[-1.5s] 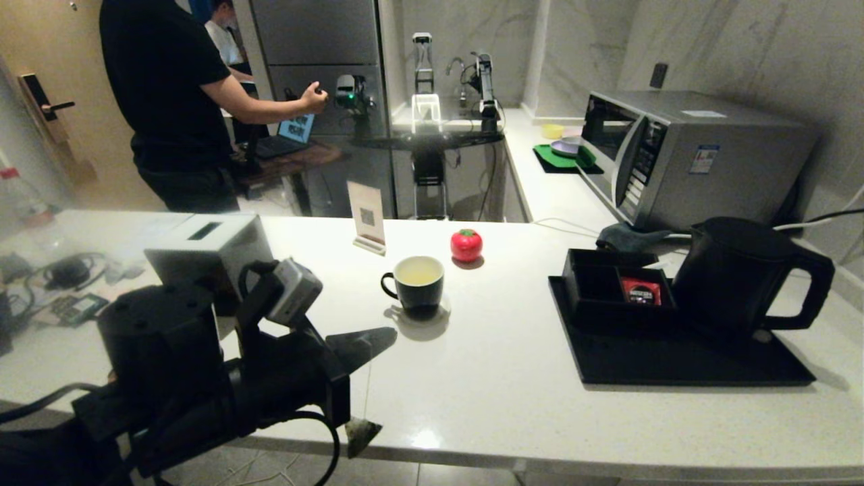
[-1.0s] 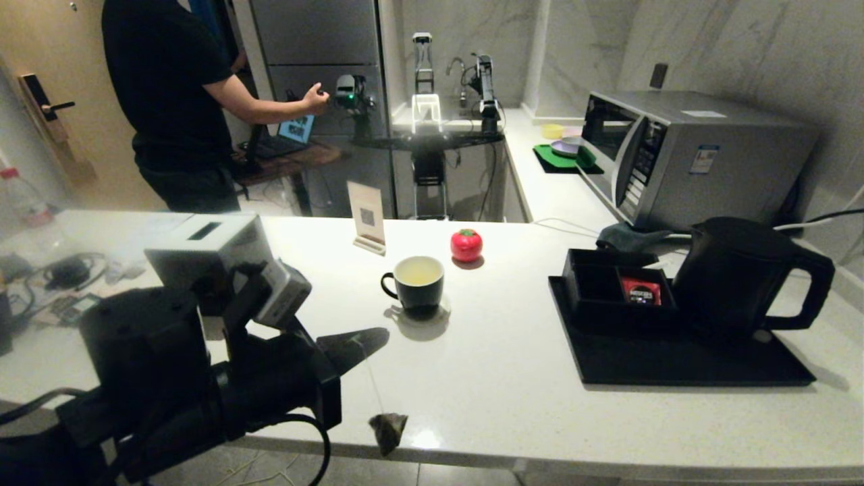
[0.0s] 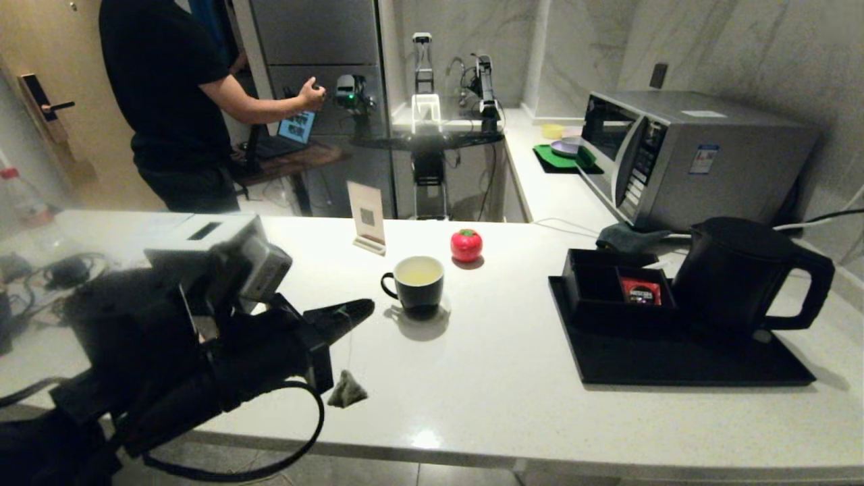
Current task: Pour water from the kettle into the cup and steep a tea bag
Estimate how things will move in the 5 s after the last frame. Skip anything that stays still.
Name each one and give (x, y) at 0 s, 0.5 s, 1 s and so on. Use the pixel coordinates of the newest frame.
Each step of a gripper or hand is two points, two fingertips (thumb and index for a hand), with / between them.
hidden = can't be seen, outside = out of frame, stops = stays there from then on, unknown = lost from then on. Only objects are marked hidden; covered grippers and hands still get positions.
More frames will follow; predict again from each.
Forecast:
pyramid tea bag: (347, 392) (364, 353) (381, 315) (379, 283) (364, 274) (378, 273) (396, 274) (411, 275) (416, 280) hidden (423, 281)
hand on the right: (315, 78)/(324, 90) (299, 82)/(308, 91) (283, 85)/(292, 92) (272, 99)/(280, 104) (262, 111)/(270, 116) (257, 115)/(265, 122) (254, 119)/(261, 127) (251, 121)/(258, 131) (252, 119)/(260, 129) (213, 187)/(217, 197) (196, 204)/(199, 216)
robot's left gripper: (368, 300)/(369, 301) (363, 263)/(364, 264) (355, 229)/(356, 229) (362, 197)/(363, 198) (380, 190)/(382, 190) (393, 184)/(394, 184) (401, 190)/(403, 190) (414, 204)/(415, 205) (418, 214)/(419, 214) (429, 232)/(430, 233) (429, 230)/(430, 230)

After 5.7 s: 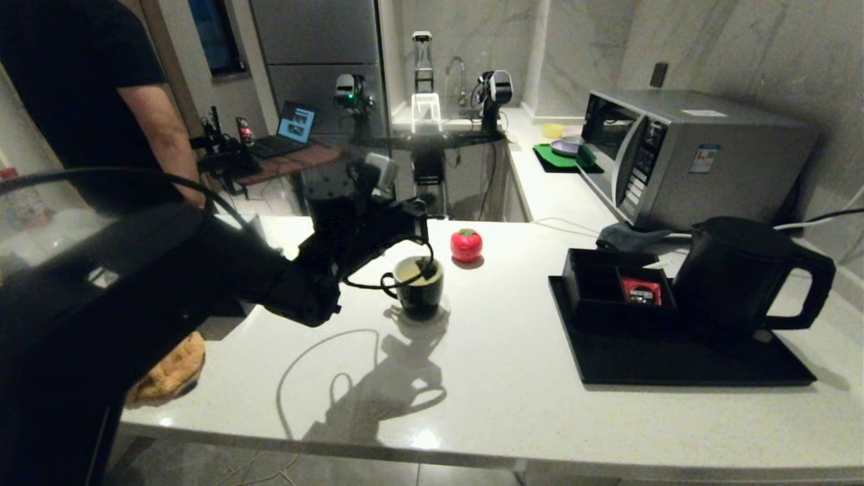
pyramid tea bag: (427, 267) (427, 272) (427, 277) (427, 282) (424, 285) (430, 270) (427, 256) (423, 256) (425, 264) (428, 275) hidden
hand on the right: outside outside outside (251, 123)/(258, 134) (254, 119)/(261, 129) (266, 94)/(273, 103) (279, 83)/(289, 90) (292, 85)/(303, 94) (300, 86)/(311, 95) stops
hand on the left: outside outside outside outside outside (212, 109)/(217, 116) (219, 106)/(225, 113) (232, 103)/(238, 109) (240, 101)/(247, 108) (247, 100)/(253, 108) (250, 100)/(257, 108)
robot's left gripper: (426, 193)/(428, 193) (427, 190)/(428, 190) (434, 207)/(435, 207) (433, 225)/(434, 226) (434, 236)/(435, 237) (433, 196)/(434, 196) (430, 173)/(432, 174) (423, 174)/(424, 174) (427, 190)/(428, 191) (430, 200)/(431, 201) (434, 236)/(435, 237)

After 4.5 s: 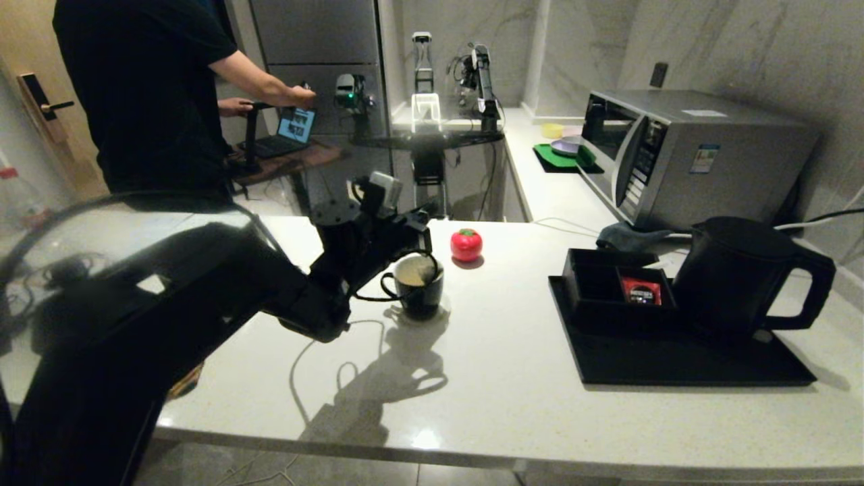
pyramid tea bag: (428, 275) hidden (423, 282) (418, 264) (423, 264) (412, 273) (410, 270) (379, 255) (351, 236) (286, 210) (198, 195)
hand on the right: (305, 86)/(316, 93) (305, 86)/(316, 93) (308, 88)/(319, 94) (308, 87)/(319, 93) (307, 85)/(317, 91) (305, 83)/(317, 88) (305, 85)/(317, 90) (303, 94)/(313, 100) (292, 99)/(299, 113) (286, 102)/(293, 115) (296, 97)/(301, 109)
robot's left gripper: (430, 202)/(431, 202) (435, 237)/(436, 238) (431, 219)/(432, 219) (415, 184)/(417, 184) (413, 180)/(415, 180) (413, 199)/(414, 200) (395, 196)/(396, 196) (372, 175)/(373, 175) (337, 148)/(339, 148) (265, 117)/(266, 117) (166, 92)/(167, 92)

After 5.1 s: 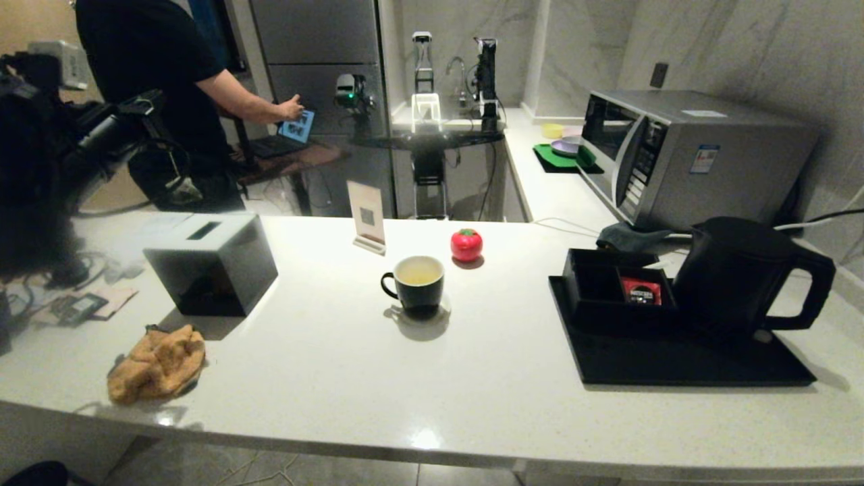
pyramid tea bag: (186, 193) (158, 198) (172, 216) (187, 230) (192, 236) (192, 232) (194, 229) (200, 231) (201, 229) (201, 222) (199, 221)
hand on the right: (297, 96)/(302, 108) (301, 97)/(306, 109) (309, 104)/(314, 114) (315, 111)/(319, 119) (317, 113)/(321, 121) (315, 111)/(320, 120) (320, 115)/(324, 123) stops
hand on the left: outside (236, 107)/(243, 115) (241, 109)/(248, 117) (246, 112)/(253, 120) (250, 114)/(256, 122) (251, 116)/(258, 124) (252, 117)/(259, 126) (254, 119)/(261, 127) (254, 119)/(261, 127) (253, 119)/(260, 127) outside
robot's left gripper: (156, 91)/(158, 91) (123, 100)/(124, 100) (134, 127)/(136, 127) (149, 146)/(151, 146) (161, 163)/(163, 163) (160, 152)/(161, 152) (160, 150)/(162, 150) (169, 158)/(171, 158) (171, 156)/(172, 156) (172, 145)/(173, 145) (170, 140)/(172, 140)

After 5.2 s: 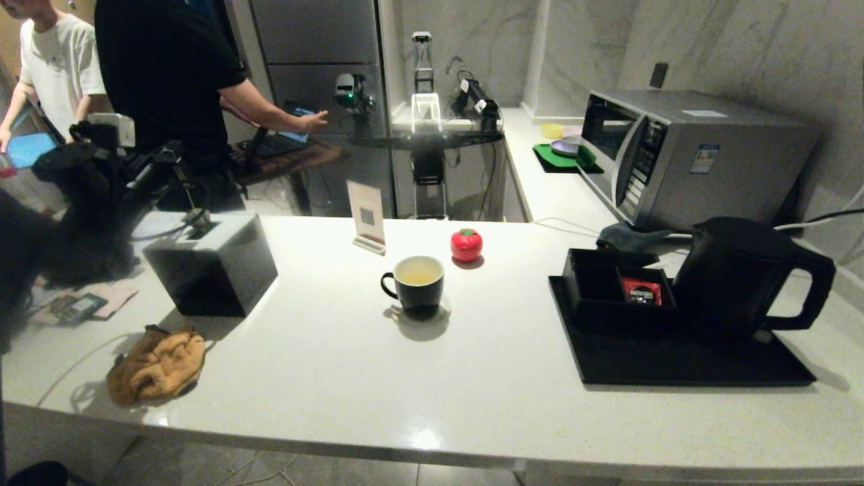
hand on the right: (325, 112)/(328, 122) (321, 105)/(324, 114) (310, 95)/(316, 103) (300, 85)/(308, 95) (296, 86)/(305, 96) (293, 87)/(301, 97) (285, 87)/(294, 97) (273, 86)/(286, 96) (271, 88)/(283, 98) (269, 84)/(281, 93) (264, 79)/(276, 87)
robot's left gripper: (171, 140)/(172, 140) (173, 143)/(175, 143) (180, 143)/(181, 143) (182, 144)/(183, 144) (182, 140)/(184, 140) (183, 152)/(185, 152) (177, 155)/(179, 155) (183, 166)/(184, 166) (177, 164)/(179, 164) (171, 166)/(173, 166) (171, 175)/(184, 174)

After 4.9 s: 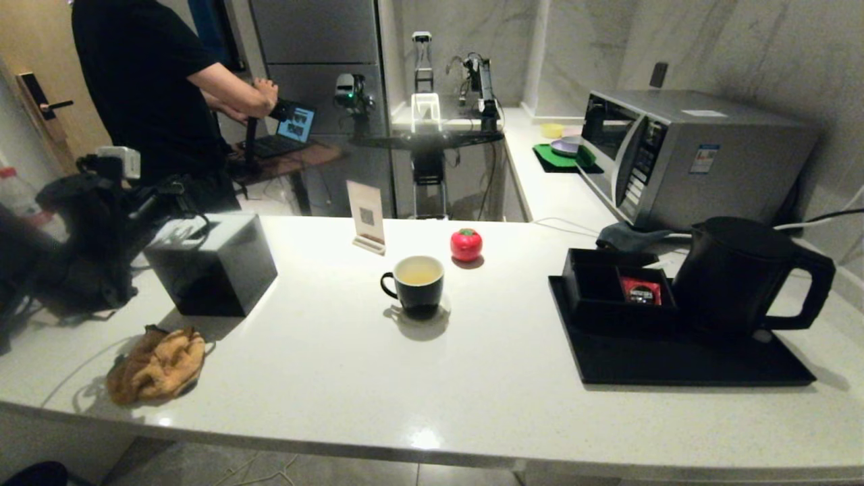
hand on the right: (265, 80)/(277, 88) (258, 77)/(272, 84) (261, 78)/(274, 87) (264, 78)/(277, 88) (276, 75)/(286, 86) (288, 72)/(295, 85) (297, 81)/(302, 94) (303, 90)/(307, 103) (308, 94)/(311, 109) stops
hand on the left: (240, 112)/(246, 120) (239, 111)/(244, 119) outside outside outside (229, 94)/(236, 101) (231, 95)/(238, 103) (234, 96)/(241, 104) (238, 96)/(244, 104) stops
robot's left gripper: (173, 174)/(181, 173) (160, 177)/(197, 176) (145, 169)/(196, 167) (140, 156)/(189, 155) (165, 153)/(167, 153) (170, 161)/(171, 161) (165, 187)/(166, 187) (131, 290)/(133, 290) (89, 430)/(91, 430) outside outside

